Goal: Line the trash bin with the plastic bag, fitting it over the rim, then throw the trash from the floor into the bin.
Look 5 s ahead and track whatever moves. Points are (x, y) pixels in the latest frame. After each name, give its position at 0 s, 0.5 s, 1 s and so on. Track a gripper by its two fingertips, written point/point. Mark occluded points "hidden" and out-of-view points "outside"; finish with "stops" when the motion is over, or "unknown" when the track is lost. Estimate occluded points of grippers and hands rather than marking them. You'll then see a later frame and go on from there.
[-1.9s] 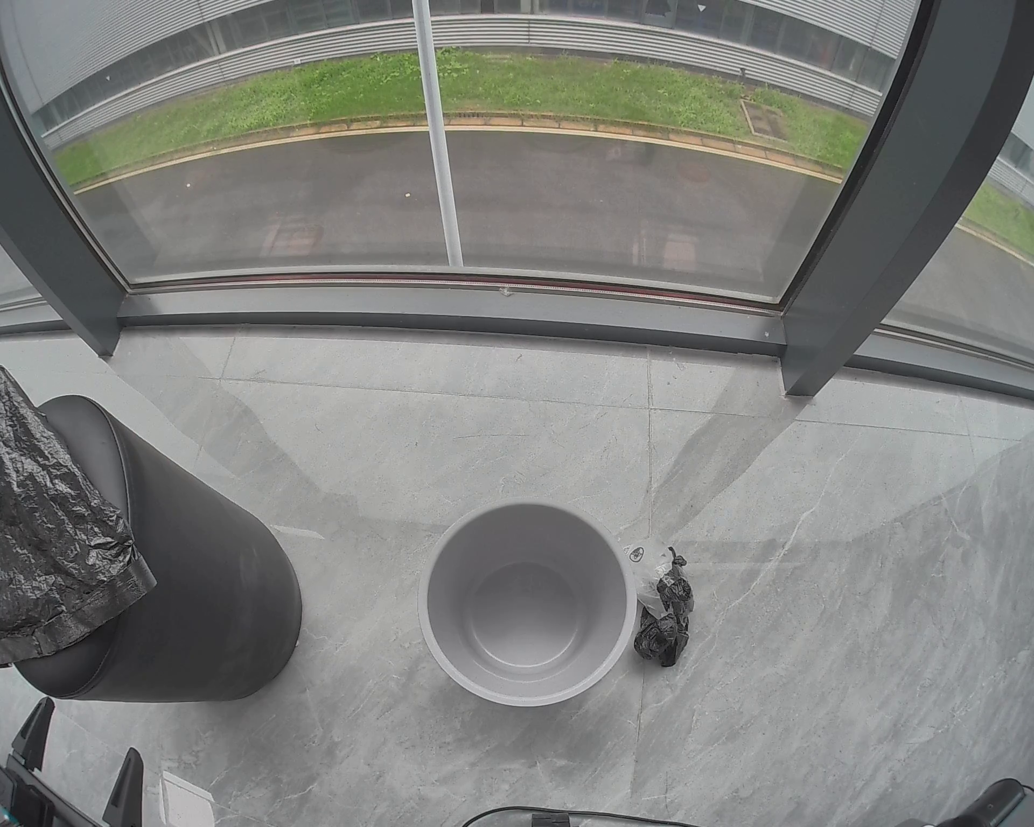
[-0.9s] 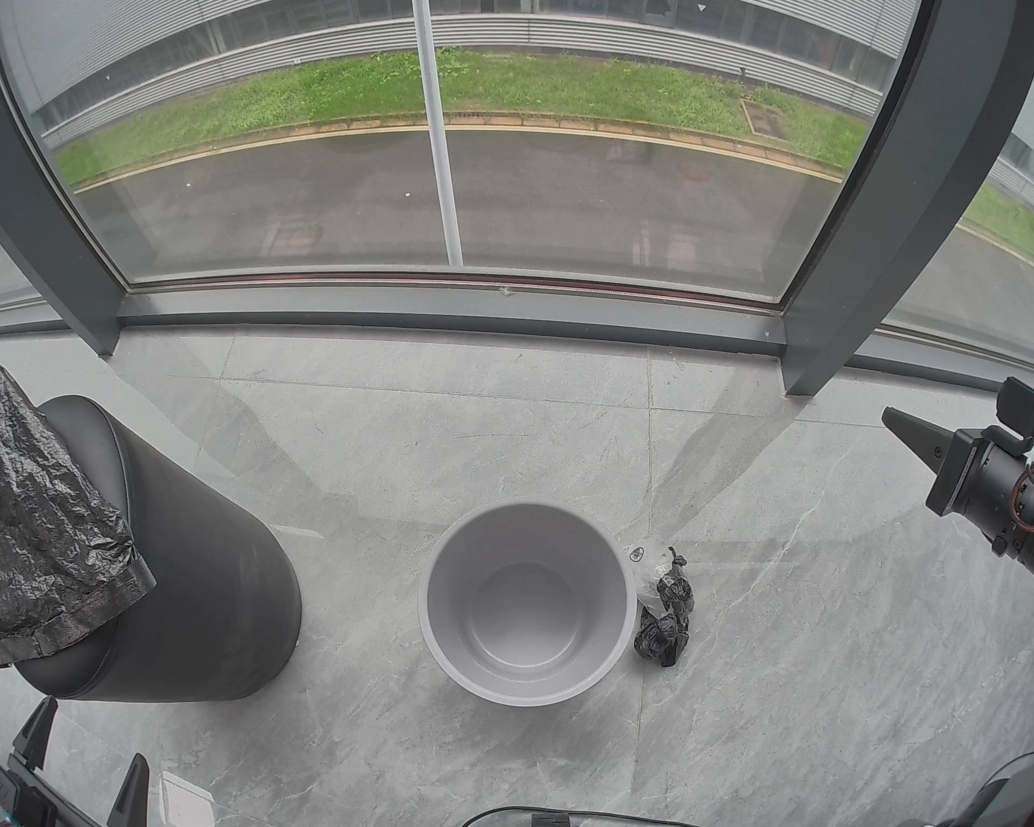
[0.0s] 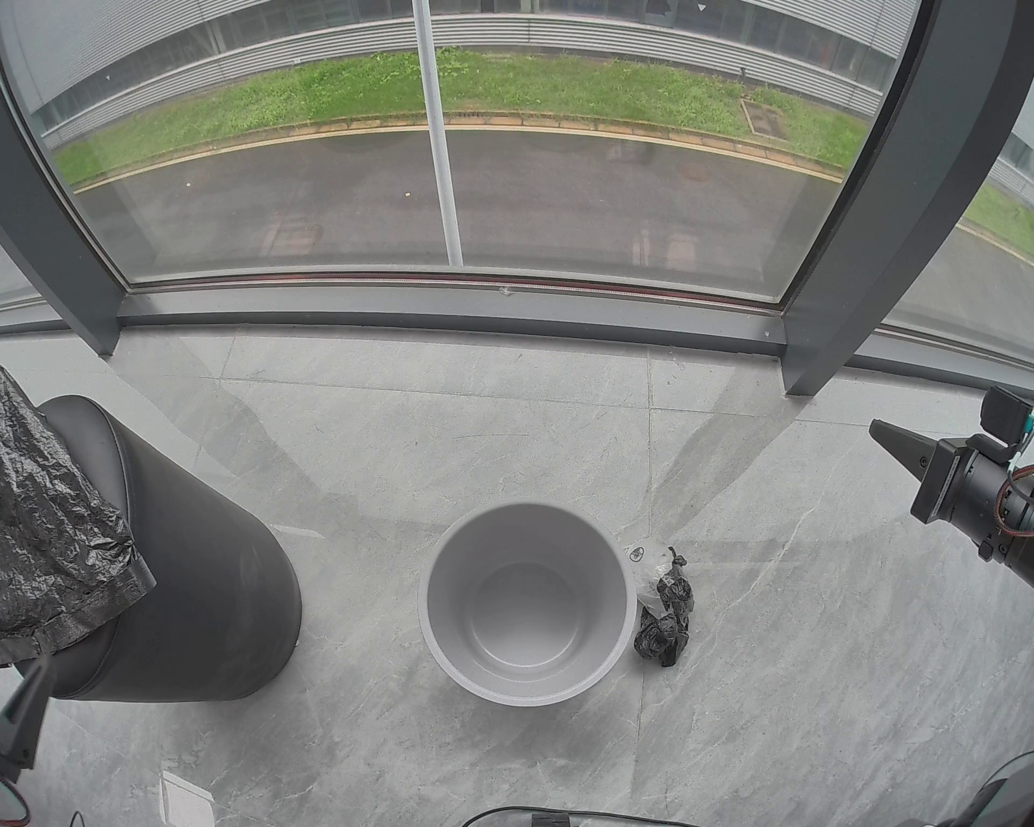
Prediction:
black plastic bag: (48, 533) (48, 533) (48, 533) (48, 533) (48, 533) (52, 533) (48, 530) (44, 525) (42, 527) (60, 514) (95, 495)
robot's left gripper: outside/(52, 657) (36, 563)/(120, 678) (44, 533)/(127, 637) (68, 548)/(146, 644) (80, 535)/(154, 626) (82, 513)/(153, 598) (73, 496)/(146, 578) (98, 530)/(119, 554) (107, 543)/(110, 546) (98, 456)/(102, 455) (158, 372)/(158, 367)
robot's right gripper: (876, 426)/(878, 426) (881, 422)/(883, 422) (888, 409)/(890, 409) (888, 410)/(891, 410) (889, 411)/(892, 412) (888, 413)/(891, 414) (887, 414)/(890, 414) (888, 413)/(890, 414) (890, 411)/(892, 412) (891, 411)/(893, 412) (889, 426)/(891, 426)

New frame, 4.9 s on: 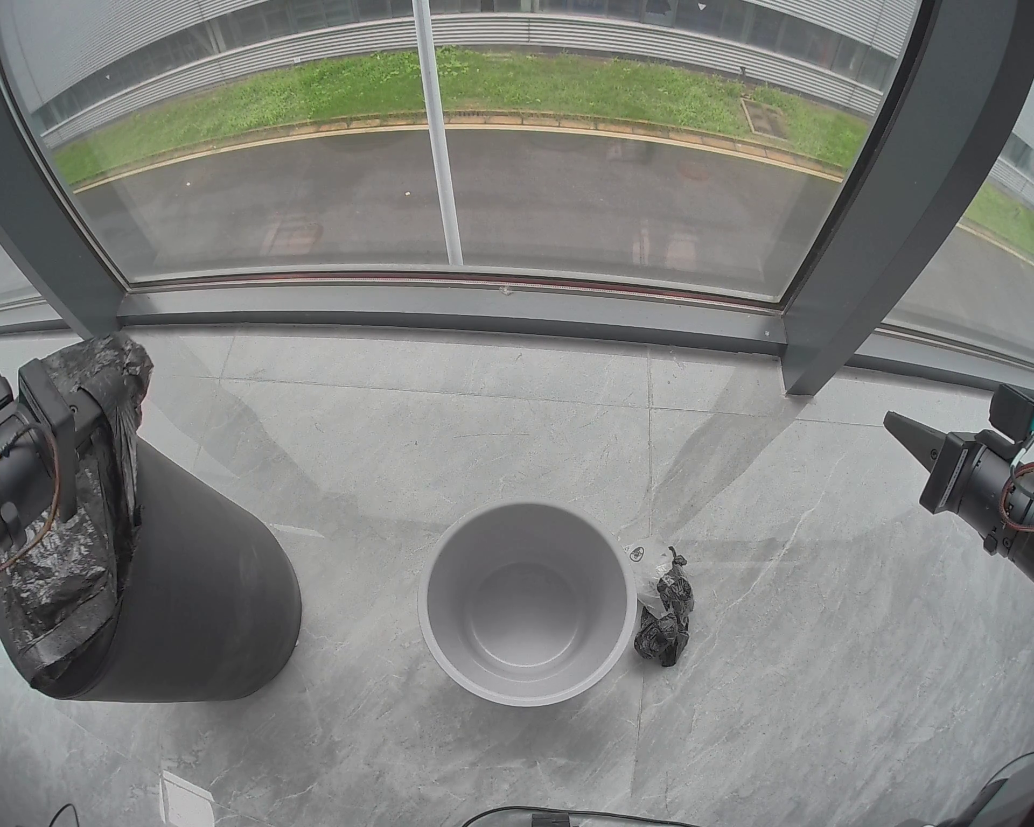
black plastic bag: (74, 504) (207, 428) (336, 347) (385, 307) (408, 299) (397, 302) (389, 296) (393, 306) (401, 382) (409, 457) (440, 538)
robot's left gripper: (140, 386)/(140, 381) (211, 297)/(208, 288) (280, 201)/(276, 190) (347, 158)/(344, 147) (368, 163)/(365, 152) (365, 167)/(363, 156) (358, 168)/(354, 157) (352, 168)/(349, 157) (350, 168)/(347, 156) (349, 275)/(347, 267) (346, 432)/(346, 428)
robot's right gripper: (890, 420)/(892, 420) (836, 442)/(839, 441) (653, 460)/(658, 458) (485, 559)/(490, 556) (420, 626)/(538, 561) (413, 626)/(527, 565) (395, 564)/(498, 514) (408, 538)/(511, 490) (461, 525)/(467, 523) (524, 601)/(528, 599) (579, 710)/(583, 707)

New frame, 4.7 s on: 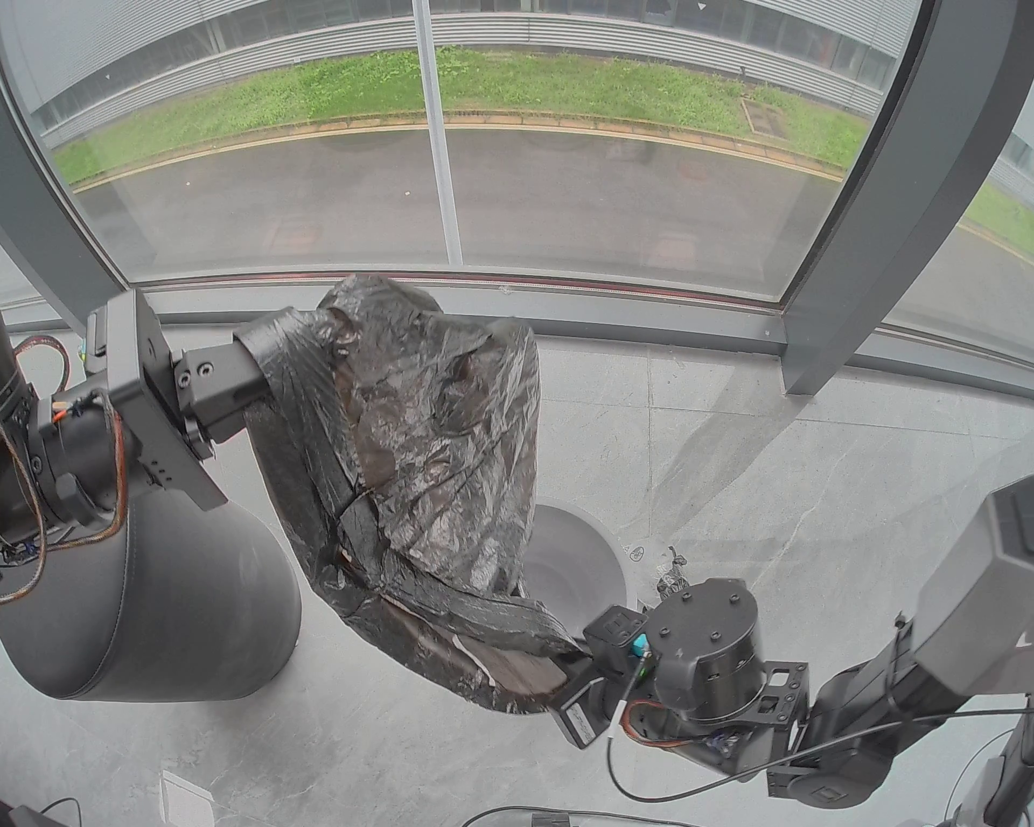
black plastic bag: (412, 488) (459, 572) (479, 609) (466, 598) (480, 593) (495, 603) (508, 616) (516, 627) (517, 635) (519, 634) (521, 624)
robot's left gripper: (344, 359)/(343, 353) (362, 478)/(362, 474) (401, 534)/(403, 531) (390, 526)/(391, 523) (402, 531)/(403, 528) (421, 554)/(422, 552) (445, 578)/(447, 575) (451, 605)/(453, 602) (446, 626)/(448, 624) (451, 639)/(453, 637) (454, 624)/(456, 621)
robot's right gripper: (549, 646)/(553, 643) (585, 695)/(589, 692) (571, 658)/(574, 656) (551, 621)/(554, 620) (572, 602)/(575, 601) (582, 605)/(585, 604) (603, 620)/(606, 620) (612, 642)/(615, 642) (613, 654)/(616, 653) (620, 655)/(623, 654) (631, 613)/(634, 612)

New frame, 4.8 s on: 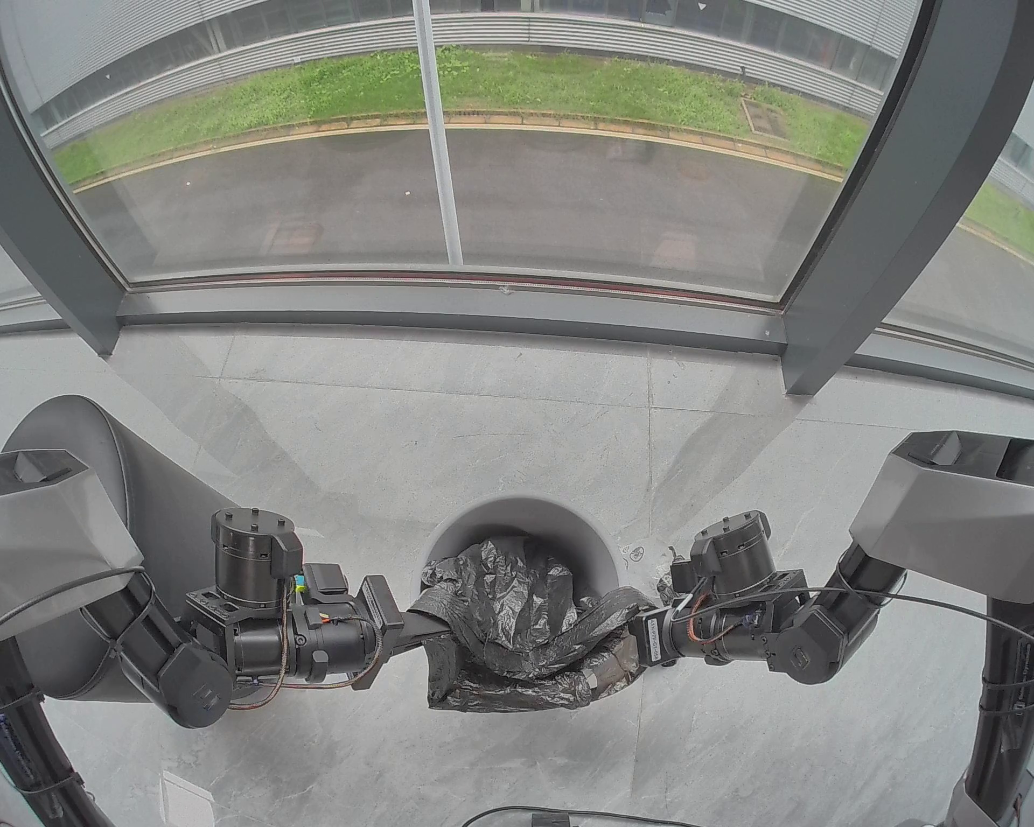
black plastic bag: (522, 627) (519, 620) (512, 616) (512, 617) (511, 617) (509, 617) (509, 617) (508, 616) (504, 610) (501, 602) (501, 594)
gray round trash bin: (522, 598) (515, 595) (502, 593) stops
robot's left gripper: (453, 630)/(455, 628) (448, 613)/(450, 610) (447, 604)/(448, 601) (447, 604)/(448, 601) (446, 600)/(447, 597) (445, 598)/(446, 595) (445, 597)/(446, 595) (444, 594)/(445, 591) (439, 594)/(441, 591) (431, 578)/(433, 576) (419, 566)/(421, 564)
robot's right gripper: (632, 625)/(635, 624) (629, 602)/(632, 602) (618, 597)/(651, 588) (598, 581)/(670, 561) (522, 605)/(602, 553) (481, 657)/(551, 594) (483, 651)/(549, 592) (497, 630)/(564, 576) (501, 583)/(578, 533) (530, 547)/(609, 501) (545, 502)/(627, 461)

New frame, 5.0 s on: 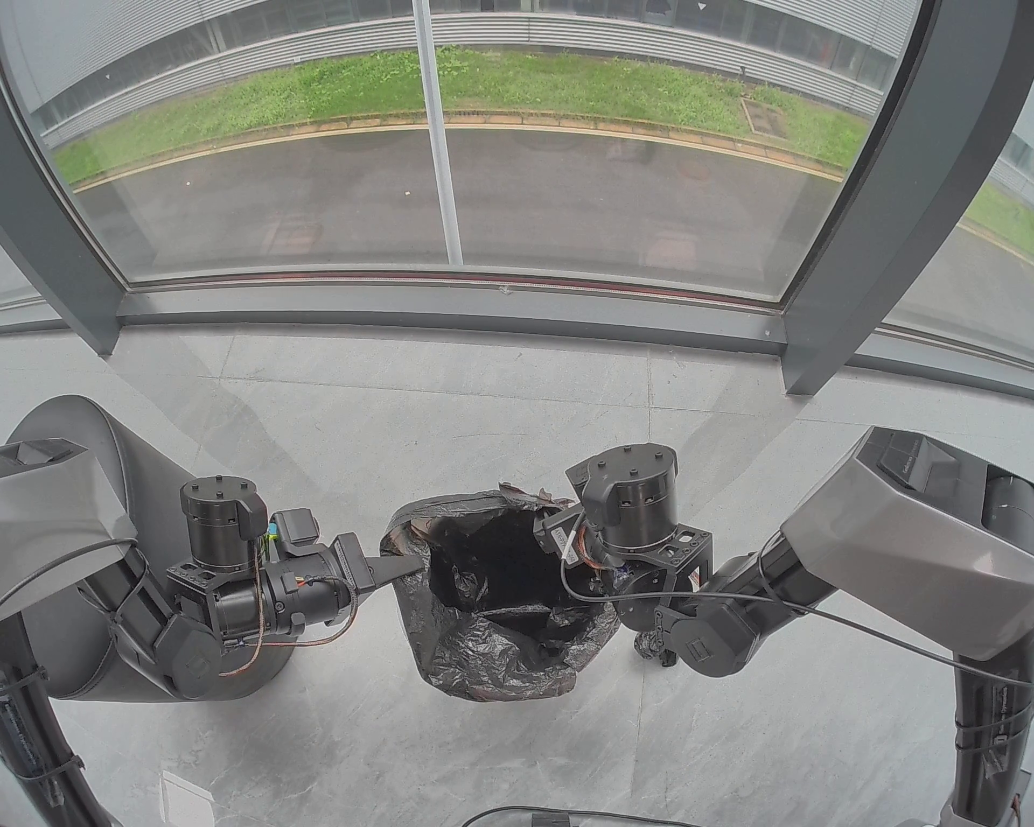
robot's left gripper: (419, 566)/(421, 564) (422, 566)/(424, 564) (403, 575)/(432, 552) (359, 548)/(409, 533) (346, 548)/(406, 546) (350, 563)/(409, 560) (352, 574)/(410, 569) (352, 581)/(412, 572) (334, 568)/(397, 561) (249, 534)/(318, 537) (213, 512)/(279, 513)
robot's right gripper: (545, 502)/(627, 461) (532, 489)/(611, 448) (534, 484)/(614, 444) (537, 478)/(616, 440) (530, 476)/(610, 439) (530, 468)/(608, 437) (541, 474)/(618, 443) (531, 492)/(612, 453) (496, 523)/(581, 475) (445, 556)/(526, 505) (429, 566)/(503, 520)

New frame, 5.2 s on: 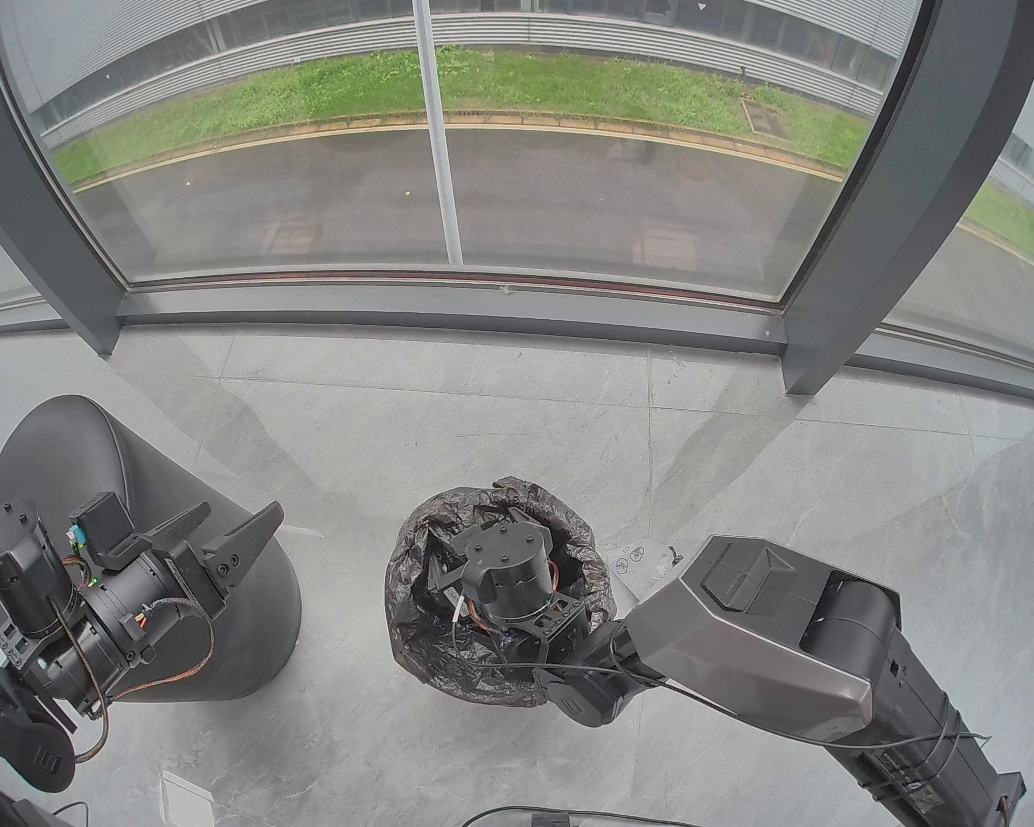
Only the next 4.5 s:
robot's left gripper: (213, 513)/(279, 513) (218, 521)/(284, 521) (222, 527)/(288, 528) (223, 528)/(289, 527) (224, 530)/(289, 528) (228, 535)/(293, 532) (234, 544)/(299, 539) (236, 547)/(302, 543) stops
robot's right gripper: (440, 555)/(512, 513) (457, 562)/(526, 523) (428, 591)/(503, 546) (583, 549)/(663, 506) (660, 525)/(733, 499) (608, 493)/(683, 487) (606, 495)/(678, 494) (615, 496)/(686, 495) (622, 518)/(690, 516) (626, 550)/(693, 544)

